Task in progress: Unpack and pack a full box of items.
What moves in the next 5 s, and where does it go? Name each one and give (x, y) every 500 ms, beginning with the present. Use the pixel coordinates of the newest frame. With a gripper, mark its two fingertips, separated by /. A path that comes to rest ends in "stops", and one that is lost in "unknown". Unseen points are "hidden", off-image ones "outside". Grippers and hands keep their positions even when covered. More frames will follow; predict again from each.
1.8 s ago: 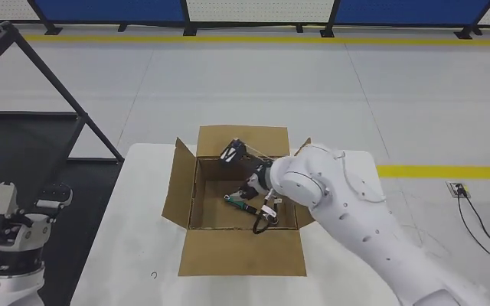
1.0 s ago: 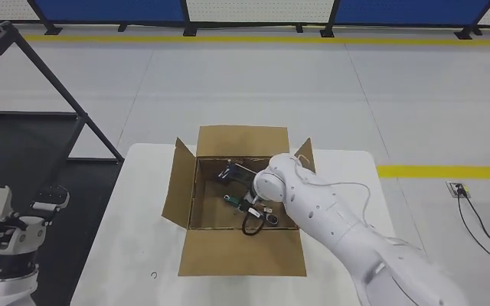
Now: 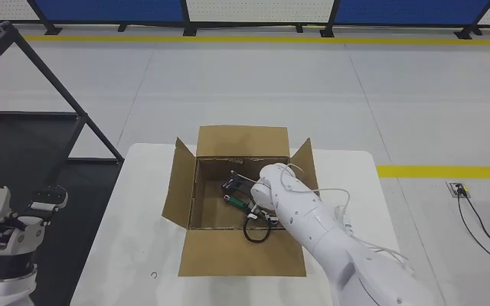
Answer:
green-handled ratchet wrench: (250, 210) (251, 208) (246, 194) (239, 177) (246, 159) (310, 139) (357, 170) (340, 212) (332, 226) stops
robot's left gripper: (56, 187)/outside (55, 187)/outside (62, 184)/(6, 185) (75, 181)/(24, 180) (78, 181)/(28, 180) (87, 181)/(41, 179) (112, 178)/(75, 176) (120, 176)/(86, 173) (121, 176)/(89, 173) (118, 175)/(85, 173) (117, 175)/(83, 173)
robot's right gripper: (246, 217)/(257, 203) (252, 215)/(255, 212) (247, 198)/(248, 197) (237, 176)/(238, 175) (241, 174)/(243, 171) (296, 141)/(299, 140) (355, 178)/(358, 179) (336, 221)/(339, 221) (327, 230)/(329, 230) (325, 231)/(333, 232) (323, 221)/(336, 223)

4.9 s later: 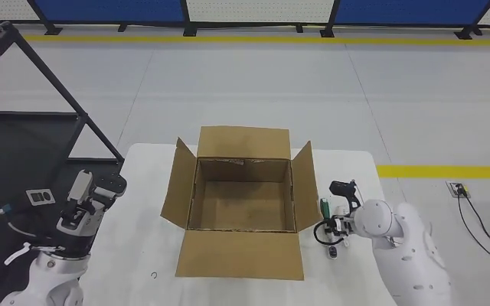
brown cardboard box: (241, 200) (240, 200) (240, 200) (239, 200) (227, 200) stops
green-handled ratchet wrench: (328, 228) (328, 228) (328, 227) (328, 227) (328, 227) (328, 227) (328, 227) (328, 227) (328, 227) (327, 225) (339, 203)
robot's left gripper: (117, 175)/(83, 173) (107, 174)/(68, 174) (76, 172)/(26, 173) (79, 173)/(30, 173) (79, 174)/(30, 174) (88, 174)/(43, 174) (100, 173)/(61, 171) (100, 175)/(61, 173) (104, 174)/(66, 173) (100, 175)/(60, 174) (97, 175)/(54, 175)
robot's right gripper: (322, 225)/(334, 227) (323, 204)/(340, 204) (303, 200)/(303, 200) (289, 200)/(289, 200) (279, 200)/(280, 200) (303, 204)/(316, 203) (307, 223)/(345, 218) (303, 231)/(341, 225) (312, 230)/(334, 228) (317, 231)/(331, 230) (334, 211)/(335, 211)

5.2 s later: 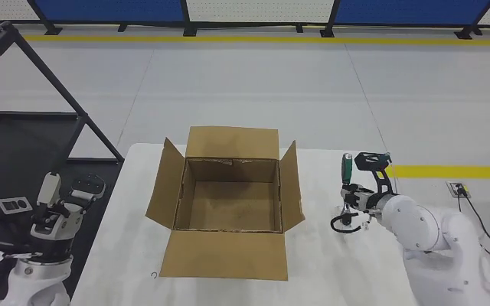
green-handled ratchet wrench: (347, 188) (325, 151) (253, 160) (236, 192) (238, 199) (241, 206) (242, 210) stops
robot's left gripper: (94, 177)/(50, 176) (77, 177)/(25, 177) (49, 186)/outside (47, 185)/outside (36, 188)/outside (34, 189)/outside (36, 188)/outside (54, 182)/outside (68, 179)/(13, 179) (76, 179)/(26, 178) (89, 177)/(45, 176)
robot's right gripper: (343, 192)/(344, 192) (326, 149)/(328, 149) (246, 167)/(247, 166) (234, 197)/(235, 196) (239, 204)/(240, 203) (244, 212)/(244, 211) (237, 212)/(248, 200) (222, 198)/(234, 183) (223, 180)/(241, 163) (300, 172)/(350, 157) (337, 202)/(385, 205)

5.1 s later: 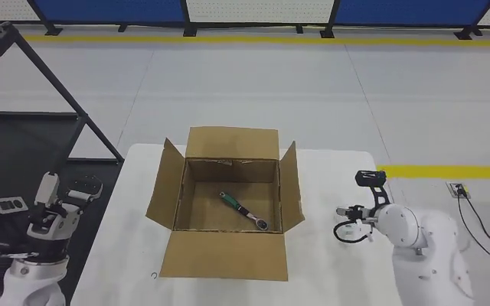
small white bottle: (345, 225) (346, 225) (312, 210) (270, 192) (243, 185) (241, 194) (249, 197) (248, 200) stops
robot's left gripper: (91, 177)/(48, 175) (94, 177)/(52, 176) (92, 178)/(50, 176) (66, 184)/(13, 185) (44, 191)/outside (46, 190)/outside (44, 191)/outside (50, 191)/outside (66, 191)/(13, 193) (111, 198)/(88, 196) (121, 198)/(104, 196)
robot's right gripper: (335, 211)/(380, 213) (333, 226)/(361, 228) (335, 191)/(344, 191) (275, 161)/(286, 154) (225, 187)/(232, 178) (242, 197)/(248, 191) (244, 203)/(253, 194) (240, 201)/(253, 187) (221, 192)/(243, 166) (226, 214)/(257, 169) (226, 204)/(259, 162)

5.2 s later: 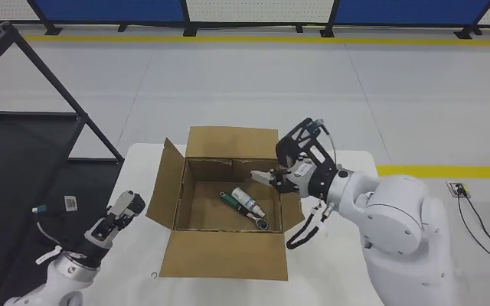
robot's left gripper: (137, 196)/(129, 193) (170, 207)/(172, 208) (190, 216)/(201, 216) (204, 220)/(220, 217) (205, 221)/(221, 218) (200, 214)/(213, 214) (151, 199)/(142, 206) (157, 208)/(150, 209) (150, 260)/(145, 262) (169, 272)/(166, 274) (166, 242)/(156, 242)
robot's right gripper: (249, 179)/(279, 150) (308, 165)/(309, 164) (270, 187)/(270, 187) (250, 195)/(250, 195) (249, 199)/(249, 199) (254, 182)/(254, 181) (255, 180)/(279, 163) (262, 153)/(287, 149) (266, 142)/(288, 146) (257, 146)/(275, 151) (258, 135)/(274, 137)

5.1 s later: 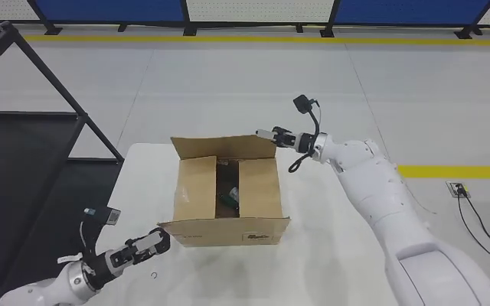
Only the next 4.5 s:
robot's left gripper: (167, 235)/(158, 235) (172, 214)/(171, 208) (182, 206)/(190, 197) (192, 200)/(204, 190) (154, 186)/(150, 172) (133, 211)/(125, 191) (123, 214)/(149, 206) (128, 217)/(167, 222) (141, 216)/(180, 226) (136, 209)/(177, 215)
robot's right gripper: (257, 133)/(272, 135) (245, 145)/(259, 142) (246, 159)/(257, 166) (244, 167)/(253, 181) (246, 171)/(256, 183) (244, 175)/(255, 184) (245, 170)/(253, 180) (249, 164)/(256, 182) stops

